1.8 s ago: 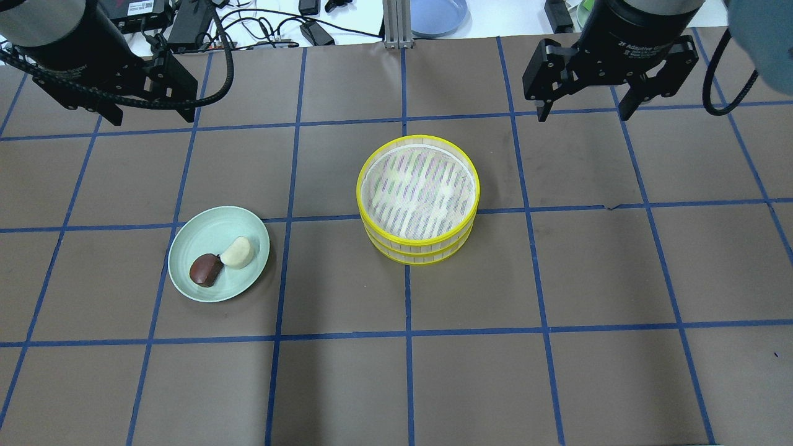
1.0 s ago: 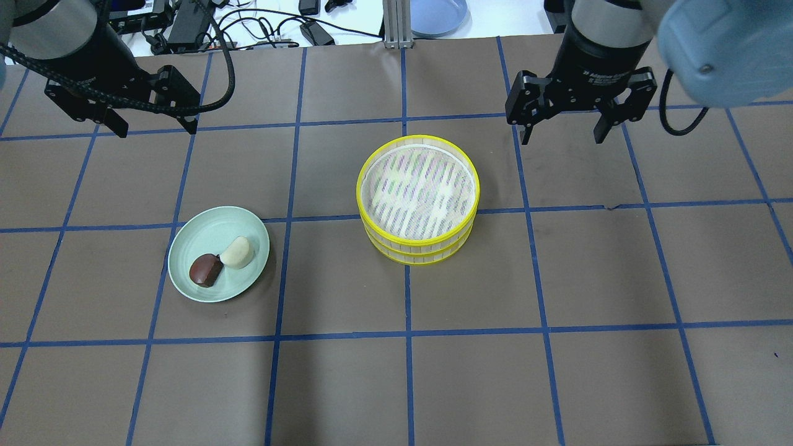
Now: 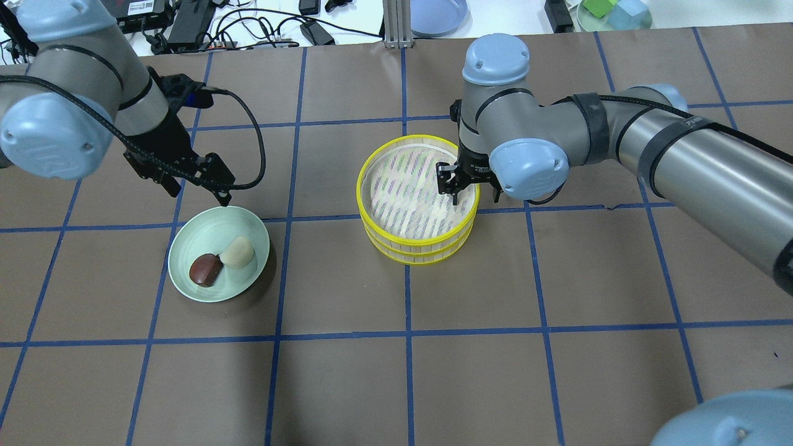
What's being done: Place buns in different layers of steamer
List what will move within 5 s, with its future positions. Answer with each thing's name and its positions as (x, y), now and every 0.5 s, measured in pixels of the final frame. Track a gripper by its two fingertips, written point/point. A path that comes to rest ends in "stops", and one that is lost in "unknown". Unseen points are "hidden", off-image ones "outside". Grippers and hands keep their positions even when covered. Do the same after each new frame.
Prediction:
yellow steamer layer with loose cloth liner: (418, 195) (419, 194) (426, 185) (475, 171) (567, 170) (581, 177) (582, 177) (577, 176) (528, 180) (459, 180) (426, 186)
white bun: (237, 251) (237, 251) (237, 252) (240, 250) (233, 215) (320, 180) (400, 182) (412, 194) (405, 192) hidden hidden
robot's left gripper: (180, 194)/(226, 202) (211, 226)/(247, 238) (226, 242)/(254, 252) (238, 250)/(244, 252) (233, 210)/(236, 211) (316, 172)/(318, 171) (399, 175)/(402, 174) (412, 184)/(430, 173) (368, 177)/(408, 157) (241, 183)/(284, 182) (185, 229)/(221, 237)
robot's right gripper: (456, 200)/(496, 198) (467, 199)/(480, 198) (484, 183)/(490, 183) (535, 160)/(542, 160) (624, 153)/(630, 152) (636, 159)/(642, 157) (635, 161)/(641, 159) (631, 161)/(638, 160) (585, 167)/(592, 166) (511, 172)/(517, 171) (477, 179)/(483, 179)

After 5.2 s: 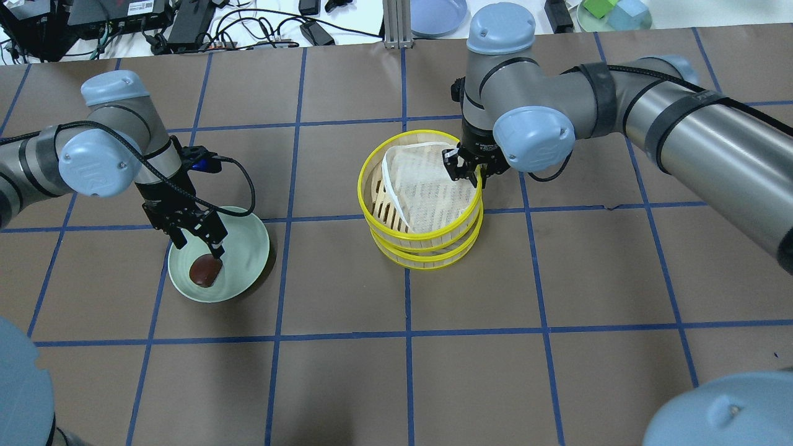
brown bun: (206, 269) (206, 269) (209, 269) (216, 233) (257, 190) (319, 169) (353, 164) (372, 169) (392, 171) (411, 174) (429, 176)
robot's left gripper: (185, 247)/(219, 255) (187, 260)/(220, 268) (206, 268)/(213, 270) (208, 231)/(212, 231) (254, 191)/(257, 190) (317, 168)/(320, 166) (348, 163)/(351, 161) (367, 168)/(370, 166) (398, 158)/(401, 155) (401, 169)/(422, 152) (376, 159)/(415, 127)
robot's right gripper: (476, 185)/(481, 184) (478, 193)/(484, 192) (479, 195)/(485, 194) (470, 194)/(500, 191) (473, 183)/(505, 180) (494, 178)/(495, 178) (494, 177)/(499, 176) (499, 150)/(541, 149) (524, 133)/(594, 132) stops

